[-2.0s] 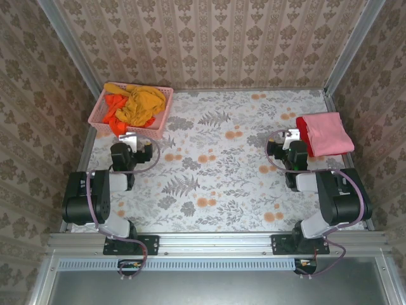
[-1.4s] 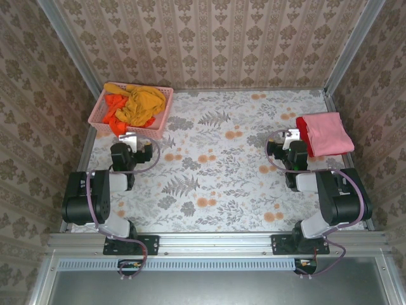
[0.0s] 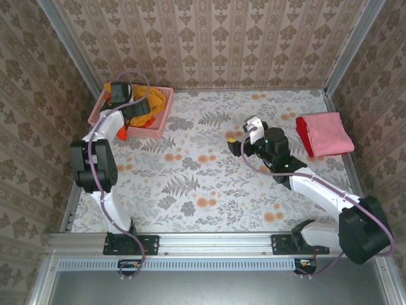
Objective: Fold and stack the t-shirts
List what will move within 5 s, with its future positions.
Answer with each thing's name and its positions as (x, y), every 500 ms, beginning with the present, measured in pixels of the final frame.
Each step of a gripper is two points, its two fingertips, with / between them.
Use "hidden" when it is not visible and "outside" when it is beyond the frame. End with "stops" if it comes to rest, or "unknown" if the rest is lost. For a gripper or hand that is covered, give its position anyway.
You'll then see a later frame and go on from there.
mustard yellow t-shirt: (138, 104) (138, 104) (146, 104) (161, 104) (198, 116) (206, 121) (219, 117) (230, 117) (234, 127) (238, 138) (239, 140)
pink plastic basket: (131, 111) (131, 111) (131, 111) (131, 111) (131, 111) (131, 111) (131, 111) (130, 110) (128, 109) (125, 108) (122, 107)
robot's left gripper: (125, 111)/(144, 106) (137, 108)/(137, 108) (135, 67)/(135, 67) (171, 42)/(171, 42) (215, 71)/(215, 71) (229, 93)/(229, 93) (207, 92)/(226, 99) (175, 100)/(197, 101) (179, 116)/(192, 114) (173, 115)/(185, 111) (170, 112)/(185, 107)
robot's right gripper: (230, 138)/(251, 125) (230, 140)/(250, 127) (229, 140)/(248, 128) (224, 140)/(243, 127) (221, 140)/(238, 127) (215, 133)/(233, 125) (228, 115)/(229, 115) (280, 110)/(281, 110) (281, 120)/(281, 120) (275, 123)/(275, 124) (270, 125)/(272, 125)

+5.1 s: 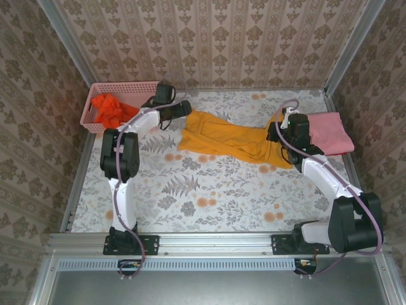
mustard yellow t-shirt: (239, 140) (239, 140) (239, 140) (235, 134) (230, 140) (225, 145) (222, 149) stops
robot's left gripper: (172, 113)/(187, 109) (183, 128)/(195, 122) (188, 135)/(189, 135) (176, 119)/(176, 119) (161, 160)/(161, 160) (149, 178)/(161, 167) (157, 179)/(163, 173) (159, 178)/(159, 178) stops
robot's right gripper: (272, 125)/(273, 125) (276, 122)/(276, 122) (276, 125)/(276, 125) (277, 118)/(277, 118) (276, 124)/(276, 125) (267, 126)/(277, 130) (266, 127)/(277, 131) (278, 142)/(289, 148) (276, 170)/(278, 171) (265, 185)/(265, 186) (269, 179)/(269, 179)

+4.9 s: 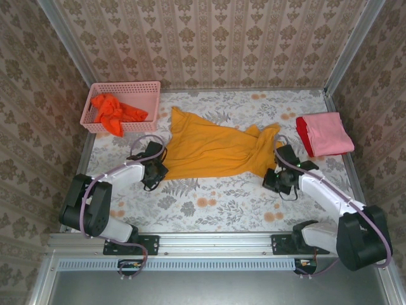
mustard yellow t-shirt: (222, 149) (222, 149) (224, 155) (225, 159) (225, 159) (225, 159) (225, 159) (224, 160) (221, 165) stops
robot's left gripper: (158, 178)/(158, 178) (158, 178)/(158, 178) (158, 177)/(158, 177) (158, 177)/(158, 177) (158, 176)/(158, 176) (158, 171)/(158, 171) (157, 171)/(157, 171) (157, 170)/(157, 170) (156, 170)/(156, 170) (154, 167)/(154, 167) (153, 167)/(153, 167)
robot's right gripper: (266, 186)/(267, 186) (269, 180)/(269, 180) (253, 201)/(253, 201) (246, 180)/(254, 182) (273, 190)/(274, 190) (266, 201)/(266, 201) (251, 213)/(251, 213) (253, 199)/(253, 199) (238, 210)/(238, 210) (249, 171)/(260, 174) (262, 160)/(262, 161)

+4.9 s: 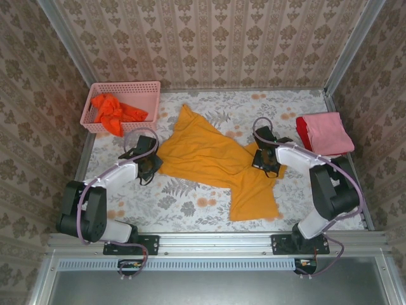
mustard yellow t-shirt: (221, 163) (218, 155) (217, 151) (217, 151) (218, 151) (218, 153) (219, 154) (219, 154) (219, 154) (218, 147) (219, 129)
robot's left gripper: (154, 167)/(154, 167) (153, 167)/(153, 167) (151, 171)/(151, 171) (151, 171)/(151, 171) (151, 171)/(151, 171) (151, 170)/(151, 170) (147, 171)/(147, 171) (146, 171)/(146, 171) (146, 173)/(146, 173) (144, 163)/(144, 163) (122, 97)/(122, 97)
robot's right gripper: (263, 166)/(264, 166) (251, 135)/(257, 136) (278, 149)/(287, 154) (270, 163)/(275, 165) (273, 162)/(273, 162) (273, 186)/(273, 186) (276, 176)/(287, 183) (270, 182)/(278, 187) (273, 183)/(273, 184) (278, 161)/(279, 161) (307, 94)/(307, 95)

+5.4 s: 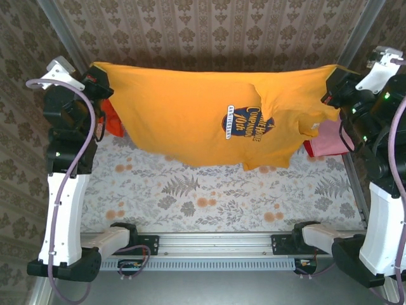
mustard yellow t-shirt: (220, 113) (221, 115) (222, 93) (220, 51) (227, 126) (225, 134) (225, 138) (225, 138) (224, 139) stops
robot's left gripper: (97, 67)/(97, 67) (109, 56)/(109, 56) (128, 48)/(128, 48) (109, 32)/(109, 32) (142, 133)/(142, 133) (145, 166)/(145, 166) (136, 179)/(150, 165) (139, 170)/(155, 156) (136, 171)/(152, 156) (135, 174)/(150, 159) (139, 178)/(145, 170)
robot's right gripper: (337, 69)/(337, 69) (325, 48)/(325, 48) (303, 36)/(303, 36) (325, 15)/(325, 15) (286, 151)/(286, 151) (284, 172)/(284, 172) (282, 167)/(295, 175) (253, 187)/(258, 187) (246, 199)/(249, 199) (238, 193)/(250, 196) (257, 193)/(267, 198)

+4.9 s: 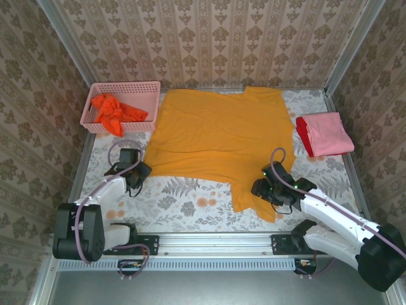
mustard yellow t-shirt: (224, 142) (224, 142) (224, 142) (224, 142) (224, 142) (224, 142) (224, 142) (227, 143) (231, 143) (231, 137) (230, 135)
robot's left gripper: (139, 178)/(146, 170) (139, 179)/(144, 172) (139, 175)/(144, 169) (143, 173)/(143, 171) (142, 172)/(142, 172) (142, 173)/(142, 173) (142, 173)/(142, 173) (141, 169)/(141, 169) (145, 168)/(145, 168) (154, 147)/(154, 147) (157, 138)/(157, 138)
robot's right gripper: (255, 190)/(266, 195) (258, 194)/(268, 200) (257, 194)/(268, 199) (260, 192)/(270, 198) (272, 190)/(279, 194) (267, 193)/(276, 198) (269, 199)/(275, 202) (282, 195)/(282, 195) (297, 182)/(297, 182) (294, 162)/(295, 163) (293, 146)/(293, 146)

